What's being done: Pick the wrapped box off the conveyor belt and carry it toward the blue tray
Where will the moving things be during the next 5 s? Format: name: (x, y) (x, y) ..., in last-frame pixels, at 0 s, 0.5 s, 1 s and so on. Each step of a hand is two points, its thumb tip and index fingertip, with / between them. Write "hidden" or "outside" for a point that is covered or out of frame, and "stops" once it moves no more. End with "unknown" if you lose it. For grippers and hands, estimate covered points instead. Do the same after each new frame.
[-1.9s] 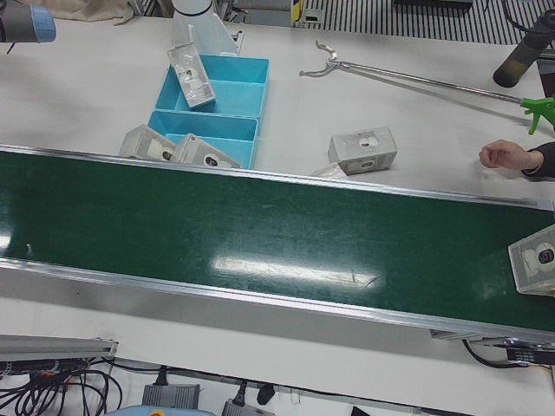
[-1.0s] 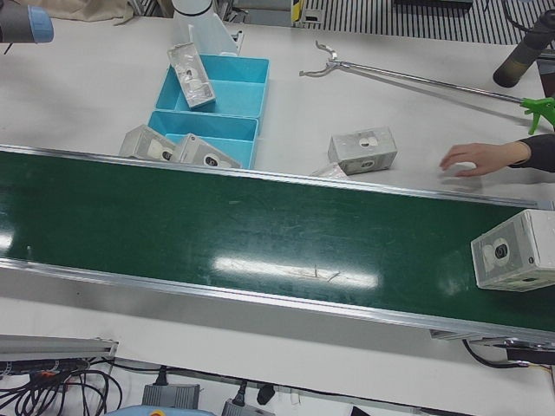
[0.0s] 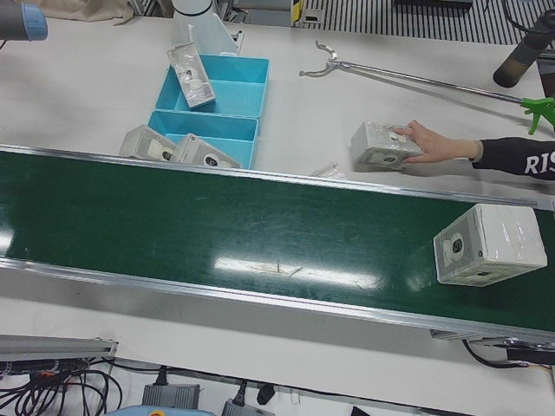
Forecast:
large wrapped white box: (488, 245) (465, 242) (442, 239) (419, 236) (396, 234) (373, 231) (350, 229) (328, 226) (306, 223) (282, 221) (259, 218)
small wrapped white box: (386, 146) (456, 159) (487, 176) (507, 186) (512, 186) (516, 187) (518, 187) (515, 186) (512, 186) (516, 185) (518, 184)
human hand on the right: (404, 160)/(394, 130) (480, 148)/(485, 147) (502, 165)/(502, 162) (513, 176)/(508, 174) (508, 175)/(499, 181) (503, 174)/(490, 189) (501, 172)/(487, 190) (504, 168)/(493, 182) (506, 164)/(500, 173) (502, 169)/(492, 183) (500, 174)/(483, 189)

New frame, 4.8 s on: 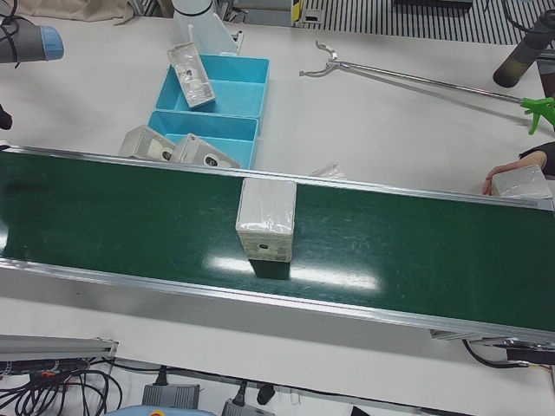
large wrapped white box: (266, 219) (245, 217) (225, 214) (204, 212) (184, 209) (162, 207) (142, 204) (123, 202) (104, 200) (84, 198) (65, 195)
small wrapped white box: (520, 185) (514, 182) (508, 178) (523, 176) (533, 177) (527, 177) (522, 177) stops
left robot hand: (9, 125)/(9, 147) (8, 124)/(6, 146) (6, 123)/(4, 144) (6, 123)/(2, 143) (8, 122)/(6, 144) (13, 123)/(13, 146) (17, 123)/(18, 147) (18, 124)/(19, 148) (18, 124)/(20, 149) stops
human hand on the right: (499, 175)/(483, 193) (504, 171)/(482, 180) (509, 166)/(480, 166) (510, 167)/(484, 166) (506, 168)/(487, 170) (504, 168)/(486, 169) (501, 168)/(485, 168) (498, 165)/(484, 169) (496, 163)/(483, 169) (496, 161)/(484, 166) (497, 159)/(485, 163)

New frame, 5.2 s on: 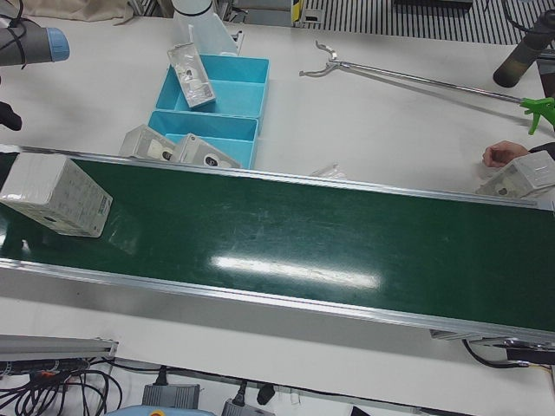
large wrapped white box: (56, 194) (41, 192) (25, 190) (11, 188) (7, 182) (34, 154) (61, 125) (101, 96) (139, 72) (157, 58) (174, 49)
left robot hand: (18, 127)/(19, 153) (18, 127)/(19, 154) (18, 127)/(19, 155) (17, 128)/(19, 157) (18, 123)/(22, 160) (32, 94)/(36, 148) (46, 65)/(51, 137) (72, 43)/(83, 112) (102, 30)/(122, 85) (121, 22)/(145, 72) (137, 14)/(164, 62)
human hand on the right: (497, 159)/(486, 161) (499, 161)/(485, 168) (502, 164)/(485, 174) (502, 164)/(485, 174) (500, 161)/(484, 164) (500, 163)/(483, 168) (501, 164)/(481, 173) (500, 164)/(481, 173) (498, 164)/(481, 170) (497, 165)/(477, 168) (496, 165)/(474, 166)

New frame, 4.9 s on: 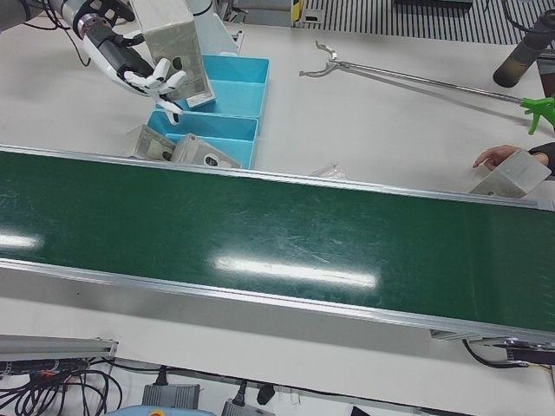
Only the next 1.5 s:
large wrapped white box: (172, 47) (186, 60) (199, 73) (213, 86)
small wrapped white box: (512, 177) (506, 178) (501, 179) (496, 180)
left robot hand: (137, 15)/(165, 61) (137, 11)/(162, 70) (137, 7)/(160, 78) (137, 3)/(157, 87)

